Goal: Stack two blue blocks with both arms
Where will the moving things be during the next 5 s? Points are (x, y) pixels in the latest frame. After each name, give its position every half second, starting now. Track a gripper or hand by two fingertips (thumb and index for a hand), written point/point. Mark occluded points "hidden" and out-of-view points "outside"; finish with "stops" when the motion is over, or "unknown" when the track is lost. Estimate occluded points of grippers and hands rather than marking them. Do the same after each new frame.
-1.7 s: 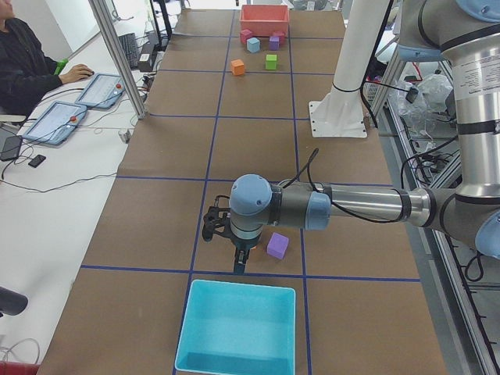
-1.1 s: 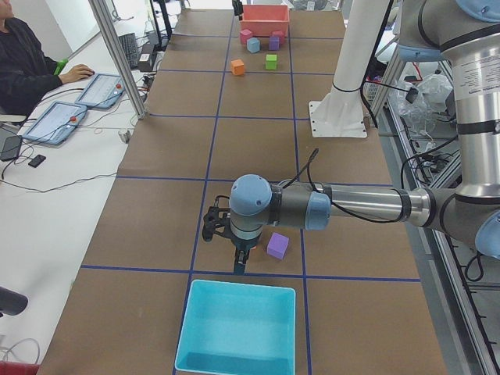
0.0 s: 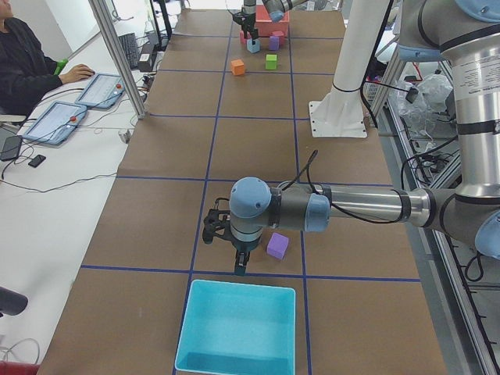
light blue block: (253, 45) (253, 46) (254, 46) (254, 46) (248, 42) (243, 44) (240, 52) (246, 73) (247, 88) (246, 98) (246, 105)
robot's left gripper: (240, 270)/(246, 241) (240, 269)/(246, 241) (240, 269)/(246, 241) (240, 269)/(246, 241) (239, 268)/(245, 240) (227, 253)/(231, 225) (218, 220)/(221, 196) (223, 213)/(224, 191) (222, 209)/(222, 190) (226, 217)/(225, 198) (236, 218)/(234, 199)
robot's right gripper: (255, 45)/(247, 40) (257, 49)/(250, 43) (258, 51)/(251, 46) (257, 51)/(252, 48) (254, 50)/(249, 47) (242, 43)/(238, 39) (241, 57)/(238, 53) (248, 80)/(246, 74) (249, 97)/(248, 90) (246, 107)/(247, 101) (246, 112)/(246, 106)

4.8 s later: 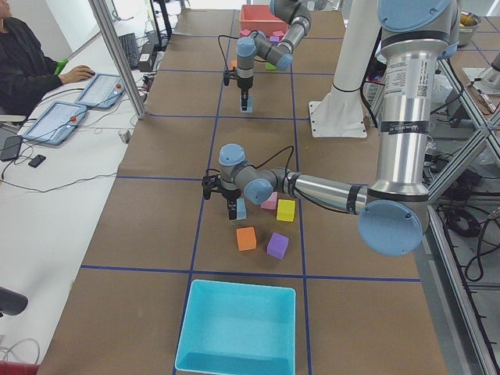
light blue block: (237, 209) (237, 209) (237, 209) (237, 209) (235, 174) (231, 135) (235, 118) (238, 103) (241, 96) stops
robot's left gripper: (232, 219)/(230, 200) (238, 217)/(236, 199) (238, 219)/(236, 202) (237, 218)/(236, 206) (239, 206)/(238, 194) (232, 147)/(230, 138) (240, 112)/(238, 104) (241, 102)/(240, 95) (241, 104)/(240, 97) (241, 106)/(241, 98) (243, 107)/(243, 99)
robot's right gripper: (246, 111)/(246, 104) (246, 113)/(246, 106) (246, 114)/(246, 106) (245, 114)/(246, 103) (236, 102)/(237, 93) (223, 64)/(224, 57) (218, 32)/(216, 25) (220, 17)/(217, 10) (226, 7)/(224, 0) (235, 6)/outside (236, 6)/outside

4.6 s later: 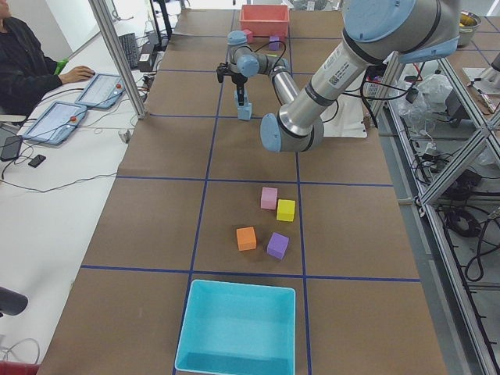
person's hand: (85, 71)/(95, 73) (85, 71)/(95, 73) (85, 71)/(95, 73) (85, 71)/(95, 73) (85, 71)/(95, 73) (83, 71)/(92, 71) (80, 70)/(88, 69) (73, 68)/(81, 68) (60, 62)/(64, 67) (59, 66)/(64, 68) (58, 68)/(64, 69)
robot's left gripper: (242, 106)/(241, 98) (244, 107)/(244, 100) (246, 108)/(246, 100) (242, 105)/(243, 94) (223, 103)/(226, 89) (203, 130)/(211, 114) (196, 177)/(208, 157) (213, 228)/(221, 202) (219, 256)/(228, 229) (222, 267)/(229, 239) (223, 269)/(230, 241)

